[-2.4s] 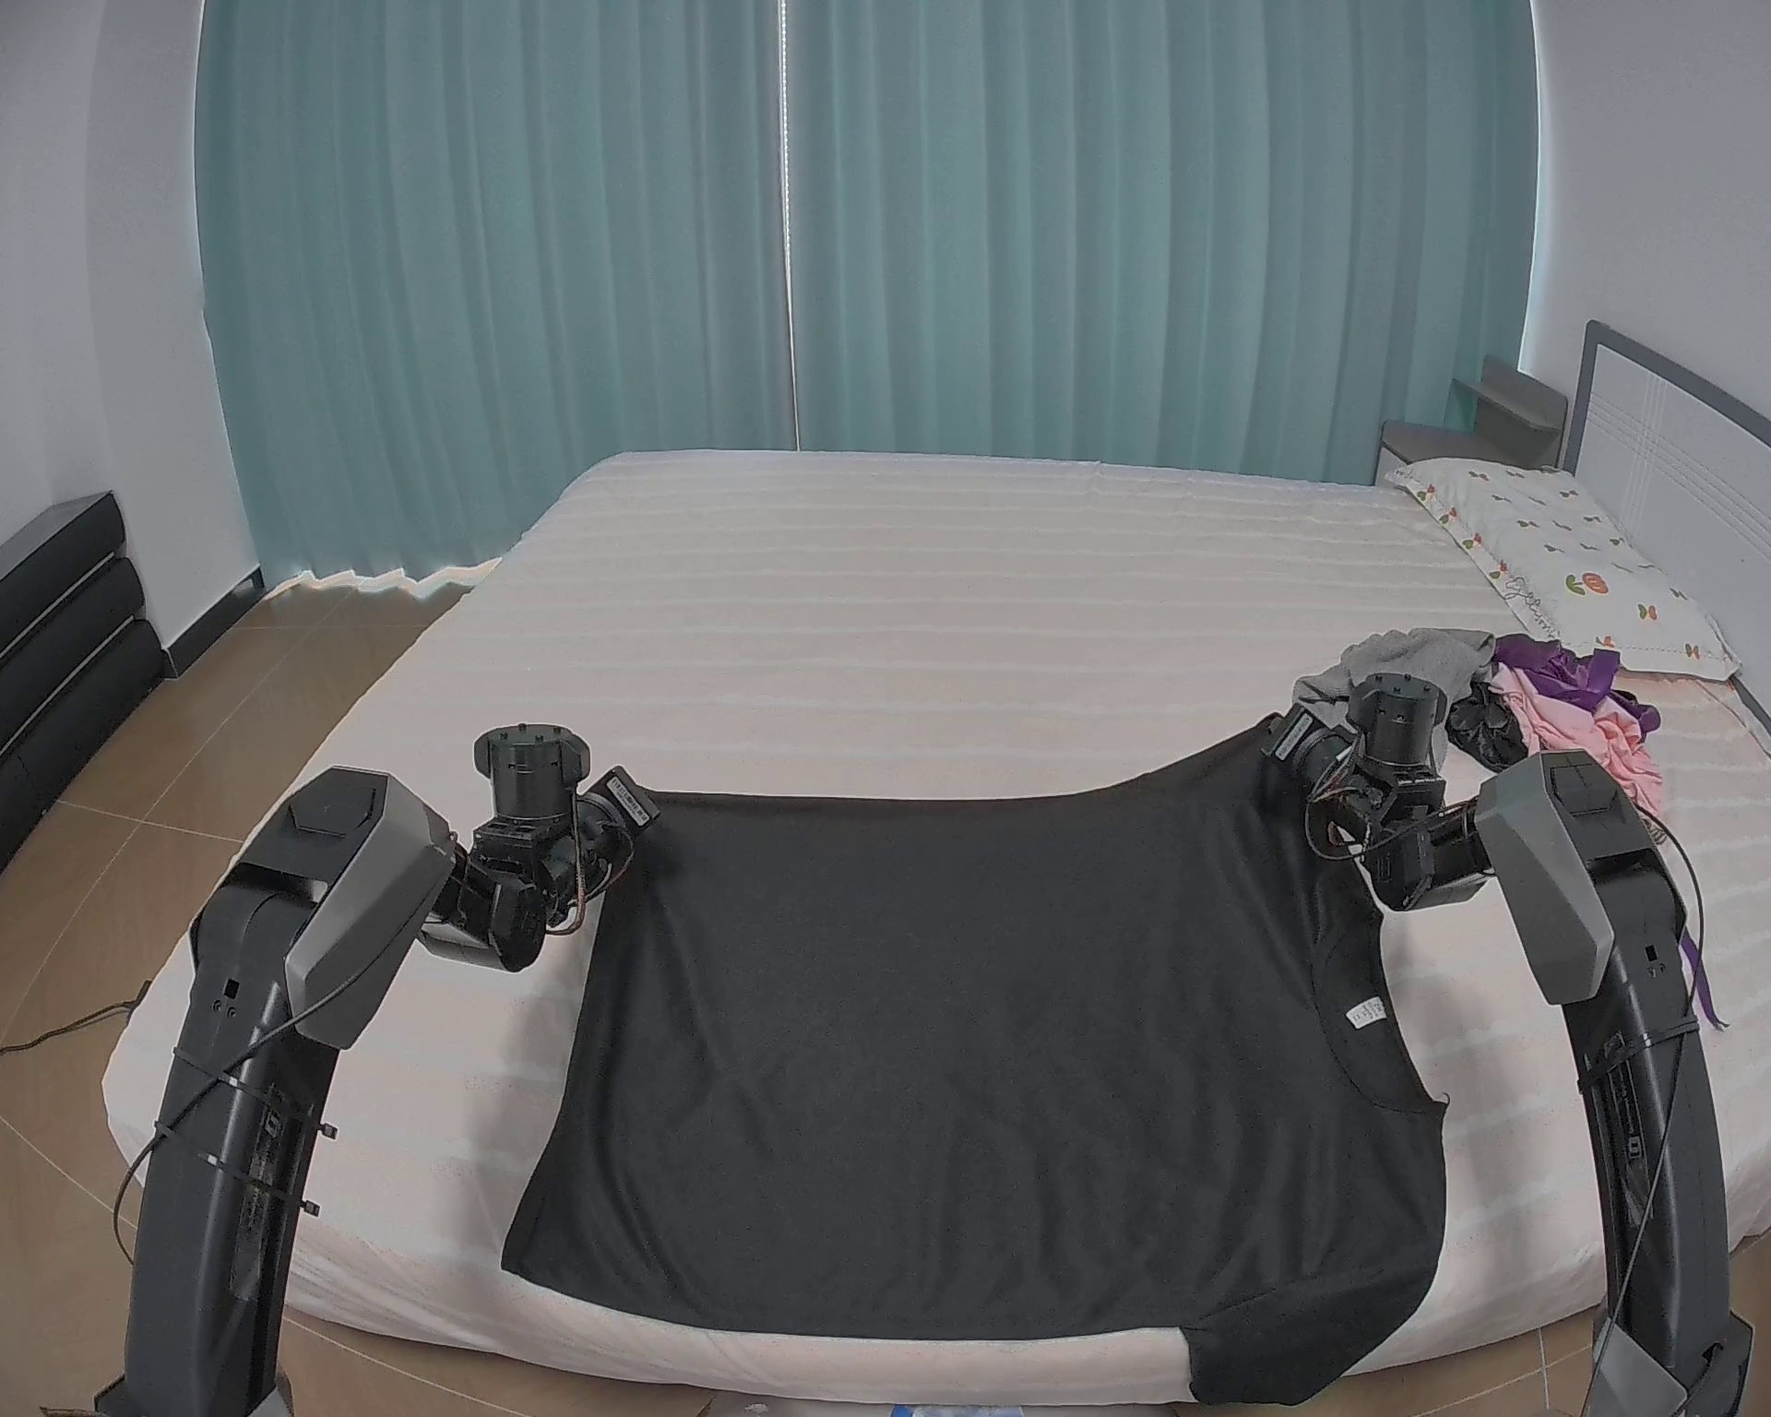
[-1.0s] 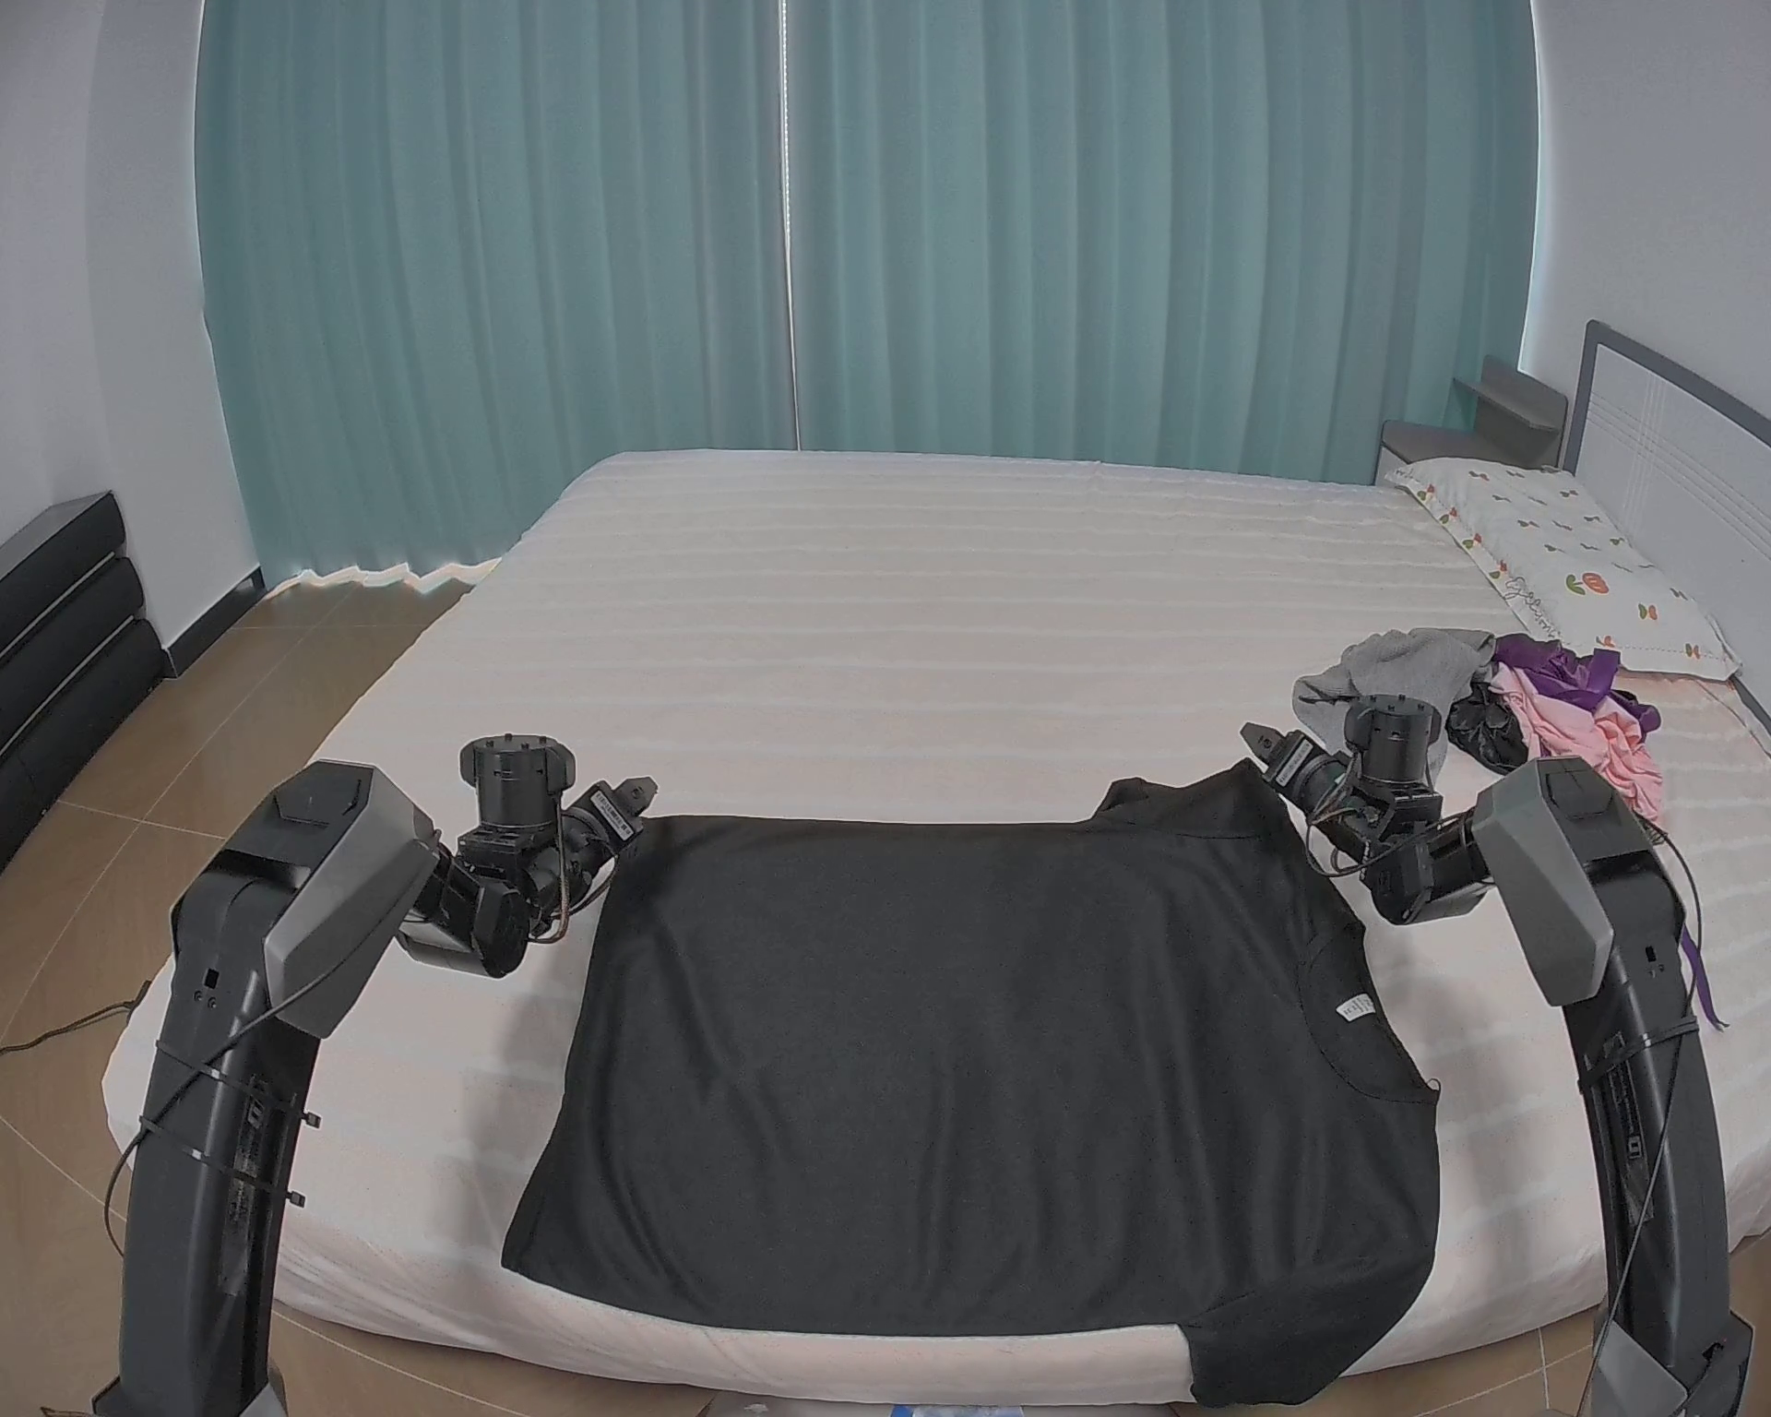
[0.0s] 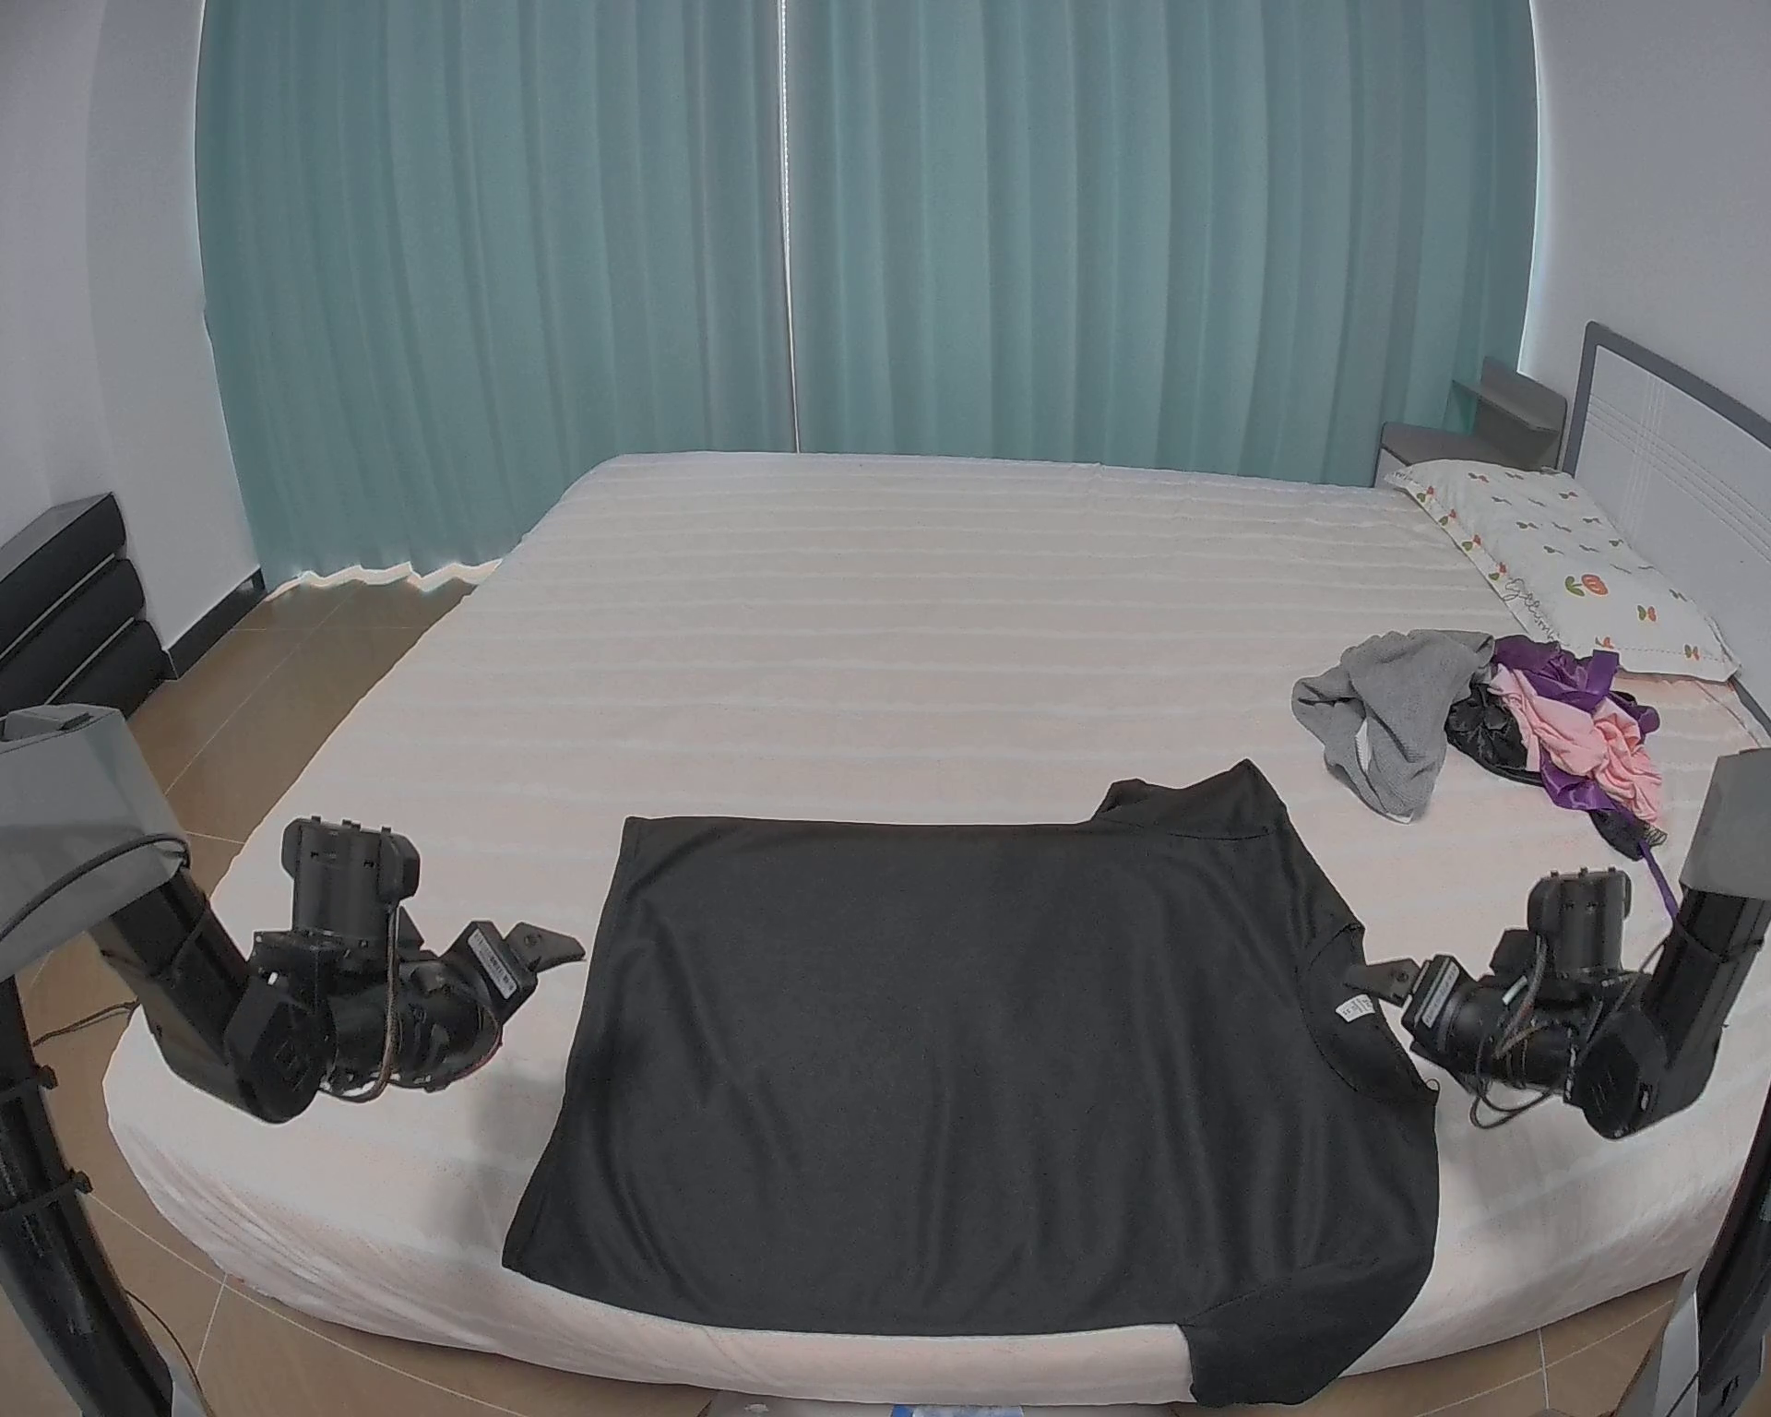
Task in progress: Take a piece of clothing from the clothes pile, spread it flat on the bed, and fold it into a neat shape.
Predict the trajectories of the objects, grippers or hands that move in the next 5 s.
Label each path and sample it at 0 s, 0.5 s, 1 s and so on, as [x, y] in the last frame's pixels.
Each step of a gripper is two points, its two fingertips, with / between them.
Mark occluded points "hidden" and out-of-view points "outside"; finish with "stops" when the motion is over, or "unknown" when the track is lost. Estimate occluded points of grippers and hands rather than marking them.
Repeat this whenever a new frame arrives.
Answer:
black T-shirt: [996, 1071] [993, 1046] [991, 1005] [960, 1013] [938, 1019] stops
robot's left gripper: [497, 1037]/[577, 953] [501, 1163]/[576, 1077] [507, 1172]/[580, 1085] [514, 1161]/[583, 1070] [445, 1141]/[508, 1066] [449, 1163]/[524, 1101] [461, 1176]/[548, 1126] [468, 1174]/[561, 1131] [509, 1160]/[515, 1157] [490, 1165]/[496, 1162] [492, 1167]/[498, 1163]
robot's right gripper: [1348, 982]/[1414, 1046] [1365, 1079]/[1421, 1147] [1351, 1091]/[1409, 1157] [1335, 1103]/[1395, 1165] [1330, 1111]/[1392, 1172] [1325, 1118]/[1388, 1179] [1324, 1119]/[1387, 1180] [1325, 1112]/[1387, 1173] [1326, 1110]/[1388, 1171] [1324, 1101]/[1386, 1161] [1311, 1124]/[1376, 1181]

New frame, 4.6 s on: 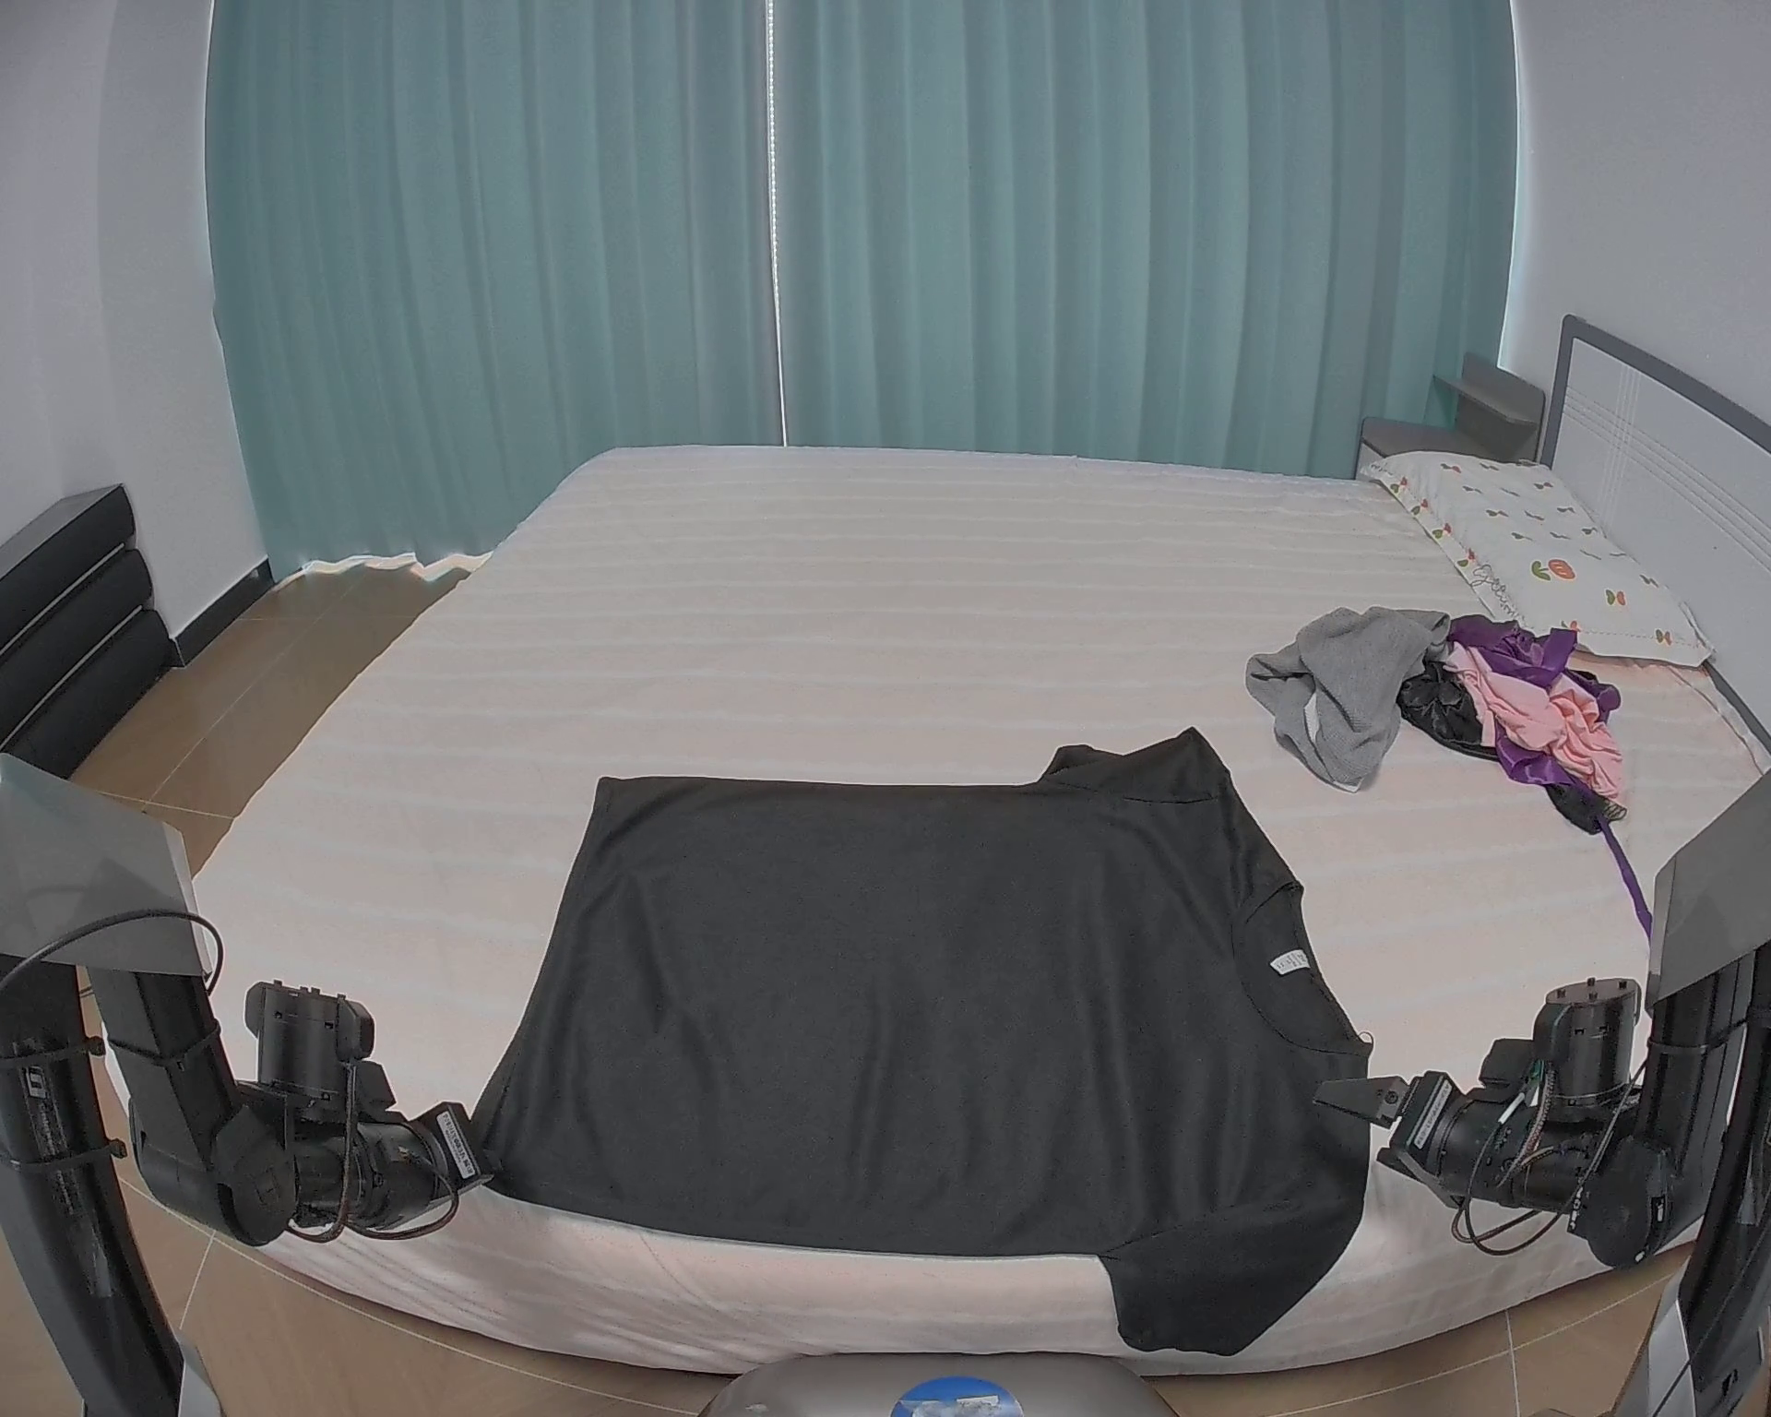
robot's right gripper: [1322, 1099]/[1383, 1158] [1309, 1117]/[1373, 1176] [1341, 1111]/[1344, 1115] [1353, 1013]/[1356, 1017] [1314, 1006]/[1369, 1065] [1295, 1152]/[1359, 1171] [1271, 1188]/[1333, 1203] [1262, 1178]/[1314, 1190] [1316, 1189]/[1320, 1190] [1350, 1219]/[1354, 1220] [1389, 1241]/[1393, 1241]

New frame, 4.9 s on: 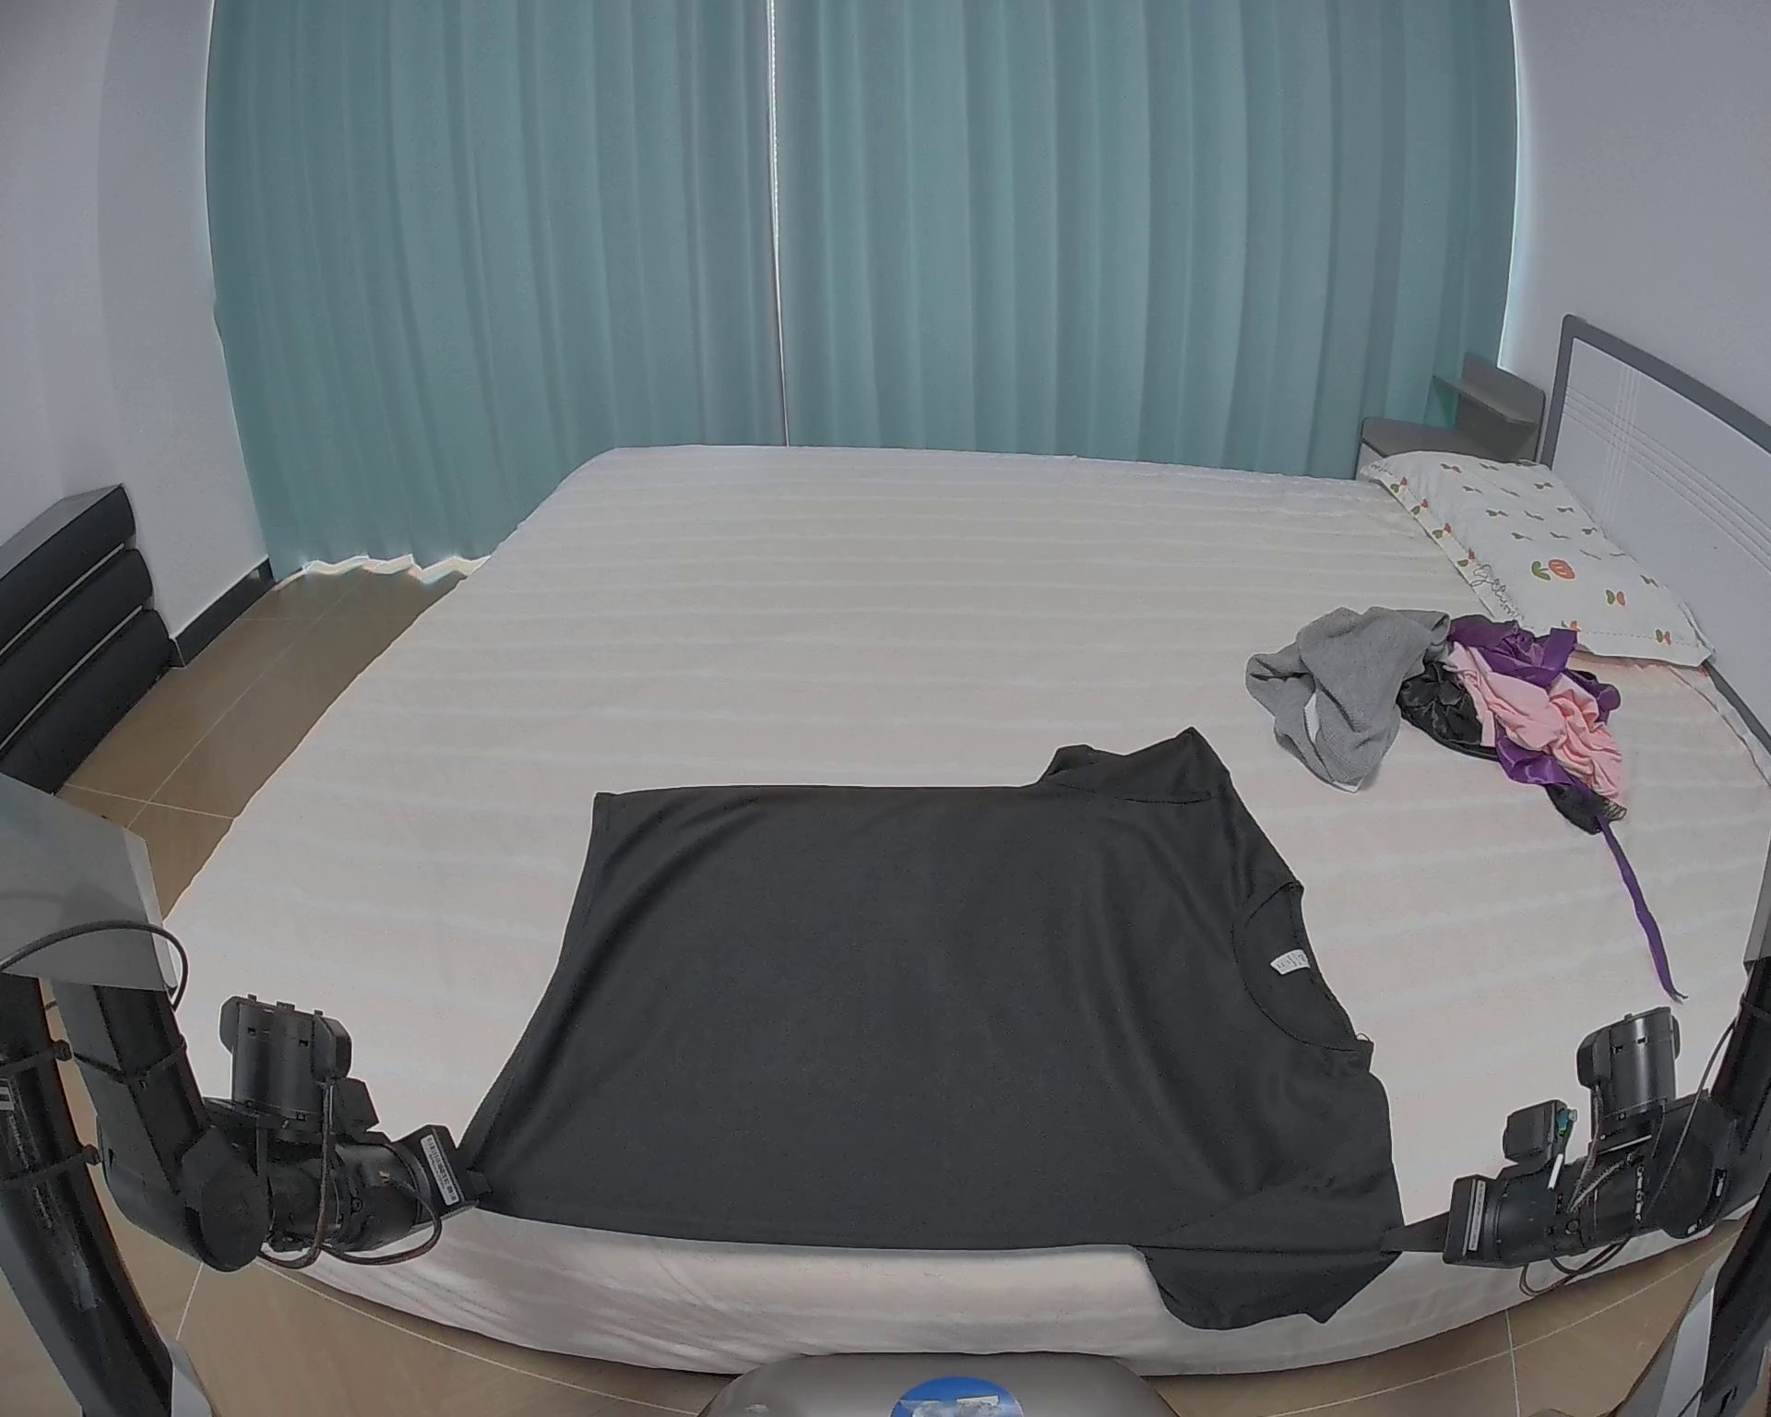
black T-shirt: [949, 1021] [952, 1049] [955, 1077] [954, 1100] [954, 1075] [955, 1026] [952, 1016] stops
robot's left gripper: [475, 1189]/[481, 1186] [459, 1221]/[465, 1220] [454, 1256]/[461, 1256] [442, 1288]/[450, 1288] [441, 1243]/[448, 1242] [444, 1111]/[450, 1108] [456, 1065]/[462, 1062] [469, 1055]/[475, 1052] [464, 1077]/[471, 1075] [478, 1041]/[485, 1038] [508, 1023]/[522, 1014]
robot's right gripper: [1384, 1246]/[1388, 1246] [1403, 1262]/[1407, 1262] [1419, 1295]/[1423, 1295] [1431, 1311]/[1436, 1310] [1444, 1263]/[1449, 1262] [1445, 1152]/[1449, 1153] [1415, 1112]/[1419, 1113] [1407, 1061]/[1411, 1062] [1427, 1085]/[1432, 1086] [1401, 1062]/[1406, 1063] [1361, 1060]/[1372, 1065]

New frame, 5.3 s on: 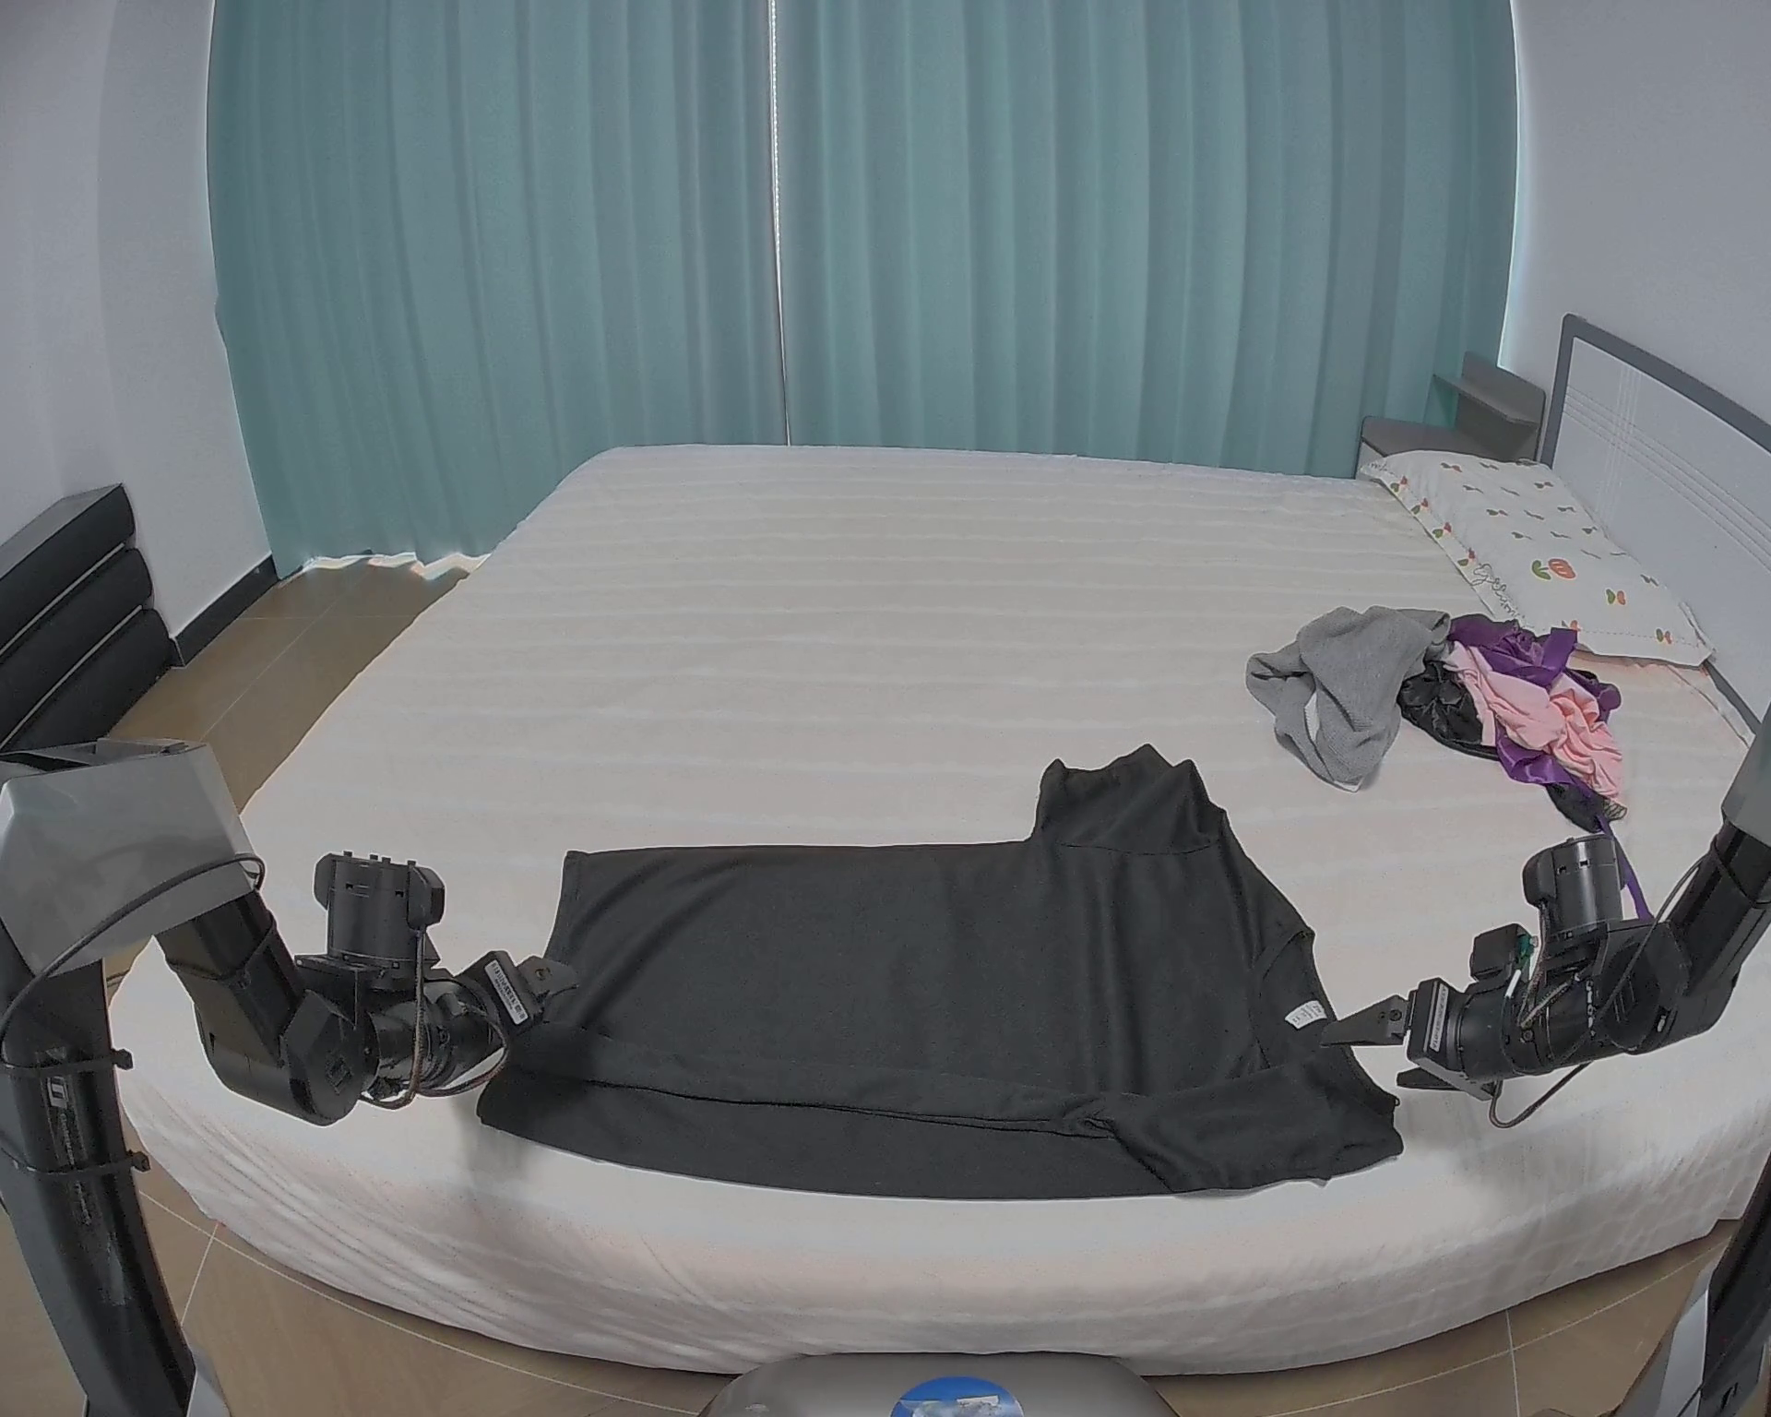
black T-shirt: [944, 1010] [946, 1010] [926, 1022] [916, 1041] stops
robot's left gripper: [480, 1042]/[568, 982] [465, 1051]/[543, 968] [471, 1056]/[545, 967] [452, 1068]/[538, 994] [470, 1095]/[568, 1033] [497, 1097]/[595, 1038] [506, 995]/[581, 906] [486, 1000]/[562, 922] [509, 1004]/[596, 960] [515, 992]/[602, 959] [495, 1023]/[578, 976]
robot's right gripper: [1327, 1044]/[1401, 1083] [1346, 1041]/[1413, 1094] [1336, 1067]/[1399, 1126] [1320, 1091]/[1387, 1147] [1320, 1095]/[1387, 1150] [1318, 1098]/[1385, 1153] [1315, 1077]/[1380, 1129] [1312, 1091]/[1378, 1142] [1309, 1093]/[1376, 1144] stops

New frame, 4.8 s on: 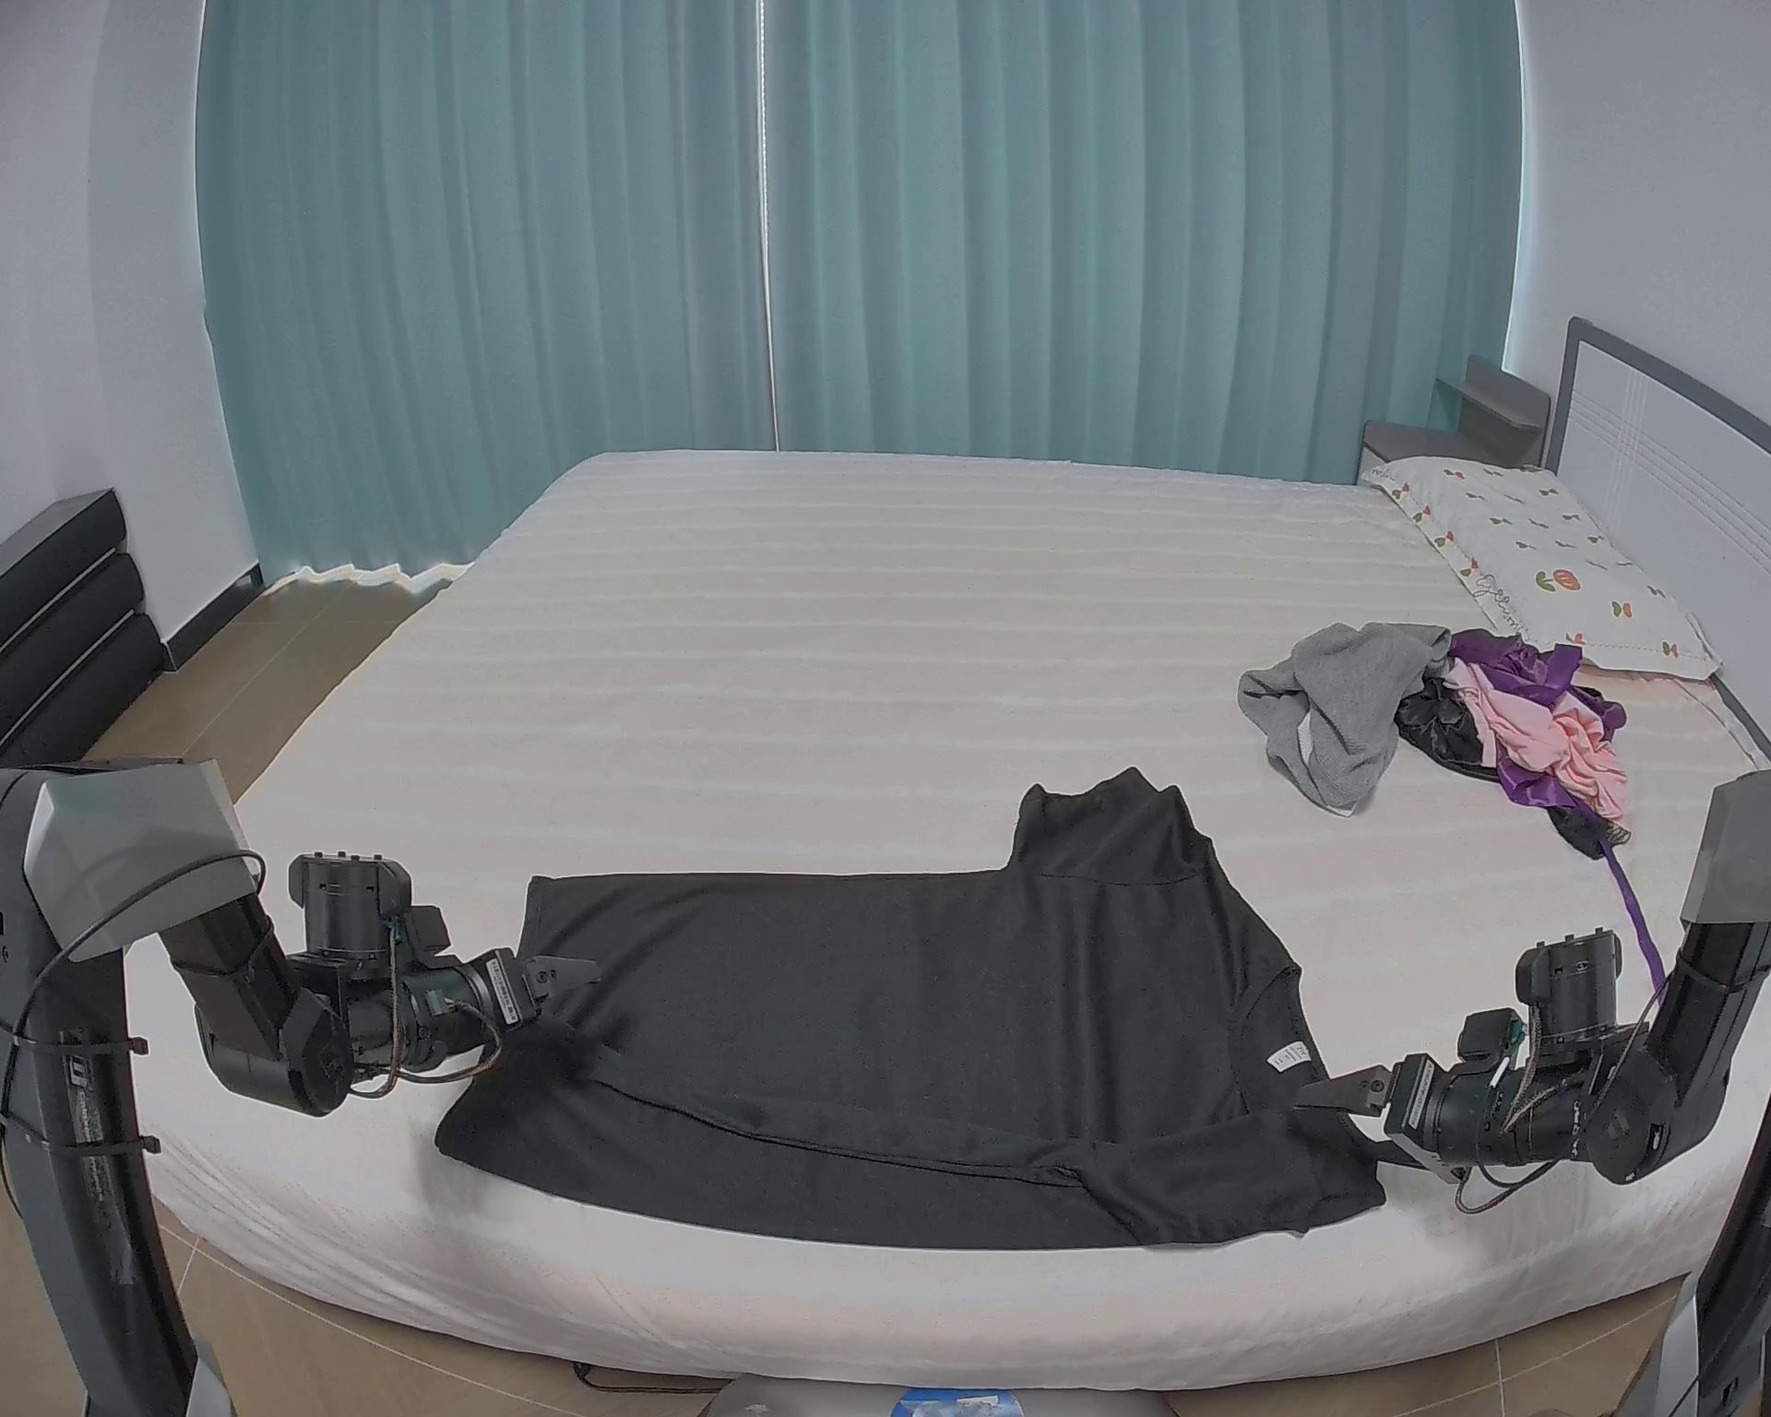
robot's left gripper: [507, 1011]/[591, 973] [504, 1047]/[585, 982] [511, 1044]/[596, 980] [542, 1030]/[547, 1026] [517, 1008]/[522, 1004] [497, 995]/[558, 942] [522, 989]/[598, 969] [526, 996]/[601, 988] [556, 1003]/[562, 1002] [535, 1008]/[541, 1007] [534, 999]/[540, 997]
robot's right gripper: [1300, 1103]/[1368, 1153] [1301, 1103]/[1369, 1152] [1301, 1105]/[1369, 1153] [1302, 1090]/[1369, 1138] [1261, 1046]/[1330, 1090] [1238, 1033]/[1306, 1075] [1237, 1040]/[1303, 1084] [1233, 1045]/[1299, 1088] [1234, 1044]/[1300, 1087] [1229, 1038]/[1297, 1076] [1223, 1073]/[1293, 1096]

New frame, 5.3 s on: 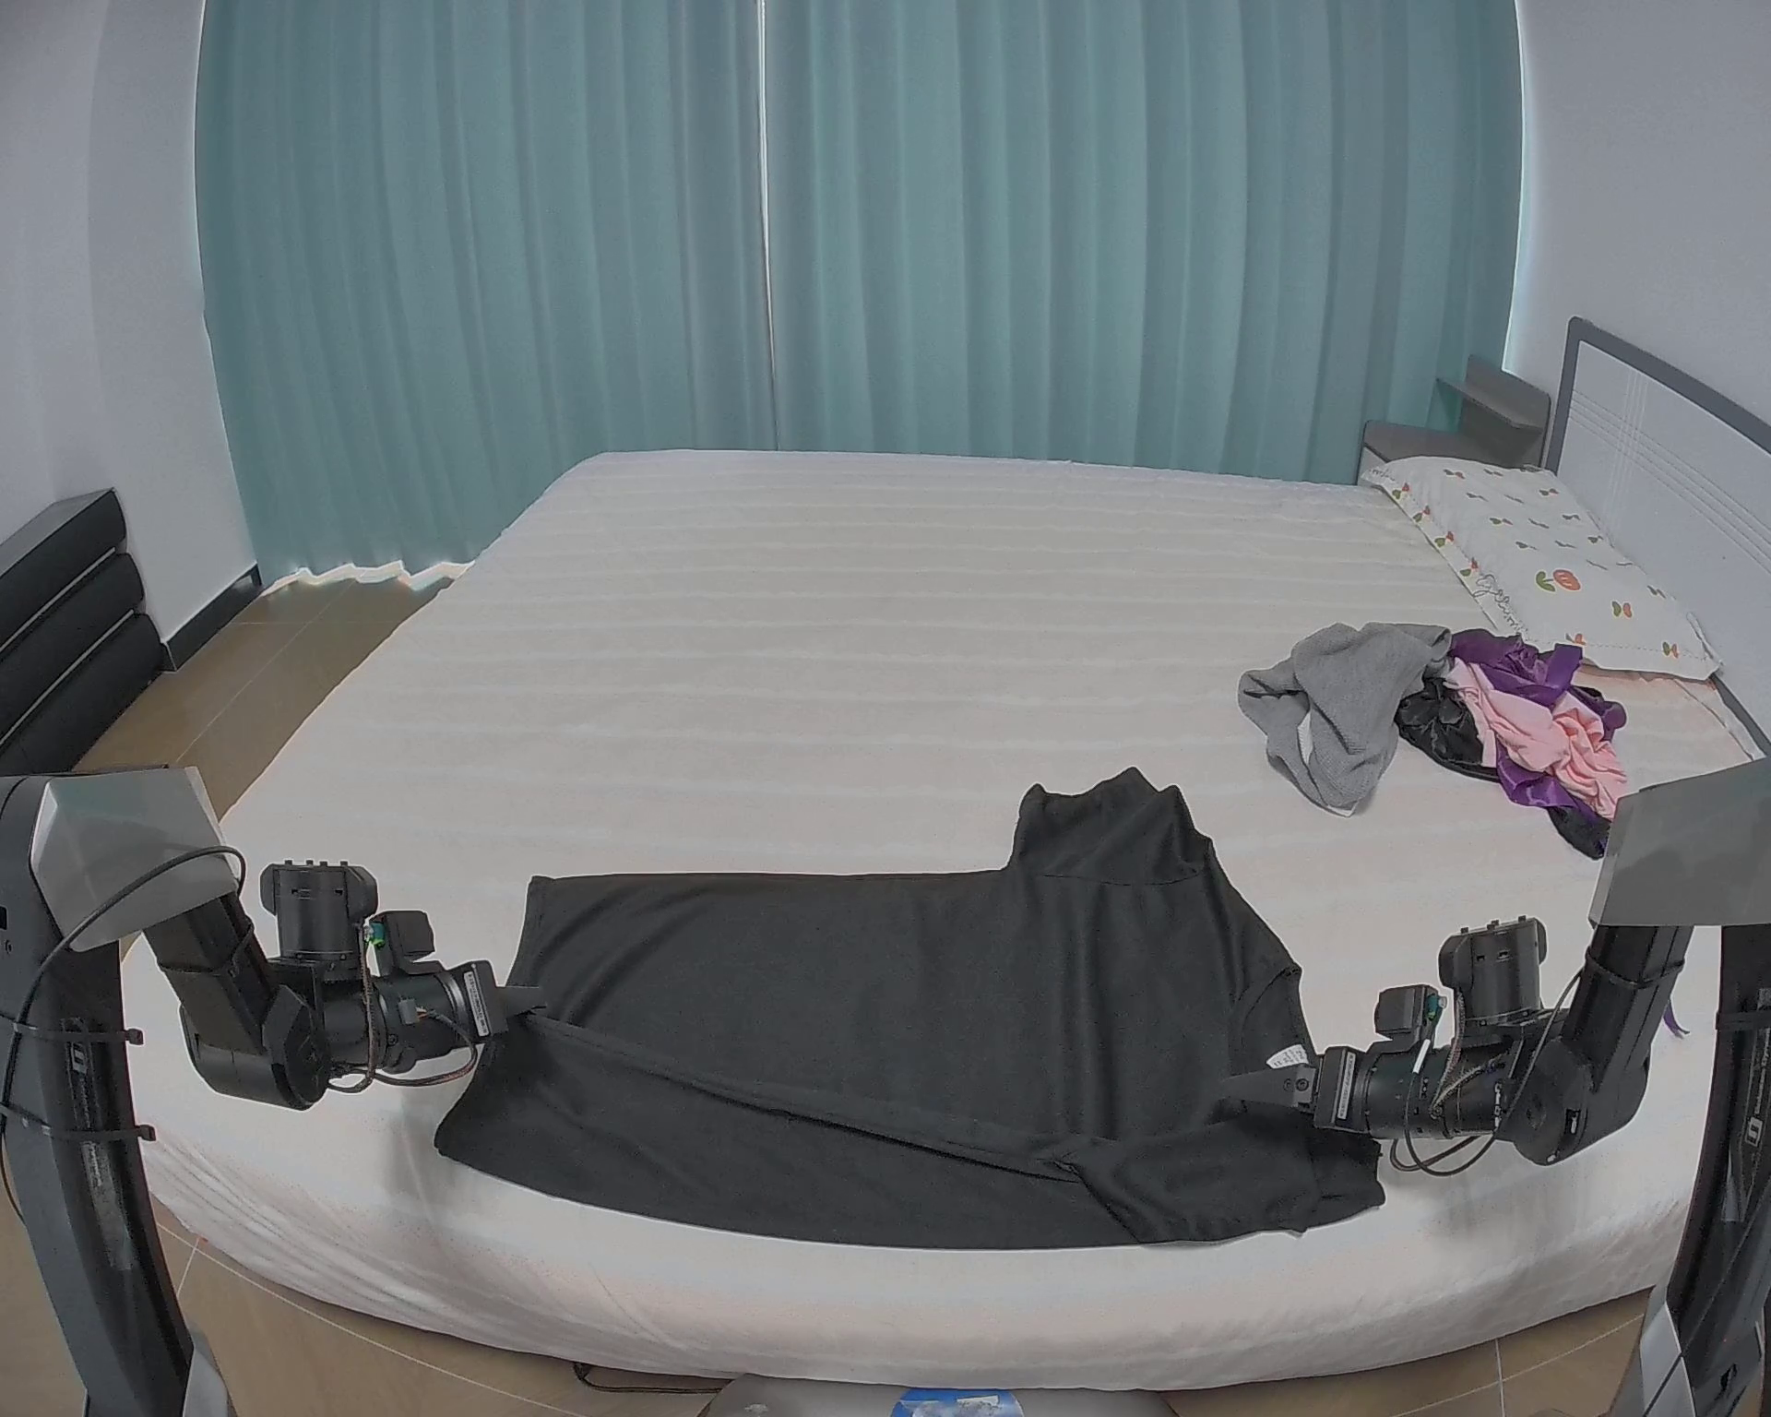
robot's left gripper: [534, 1000]/[541, 998] [530, 1002]/[536, 1000] [510, 993]/[516, 990] [509, 994]/[515, 992] [512, 1001]/[518, 998] [511, 1003]/[517, 1000] [508, 1015]/[514, 1012] [486, 1028]/[492, 1025] [468, 1042]/[474, 1039] [446, 1062]/[452, 1059] [433, 1102]/[439, 1099]
robot's right gripper: [1226, 1091]/[1296, 1108] [1270, 1100]/[1274, 1101] [1311, 1065]/[1315, 1067] [1244, 1069]/[1313, 1093] [1248, 1101]/[1278, 1107] [1274, 1098]/[1278, 1099] [1304, 1065]/[1308, 1066] [1356, 1035]/[1360, 1036] [1382, 1053]/[1385, 1054] [1404, 1083]/[1407, 1084] [1413, 1108]/[1416, 1109]

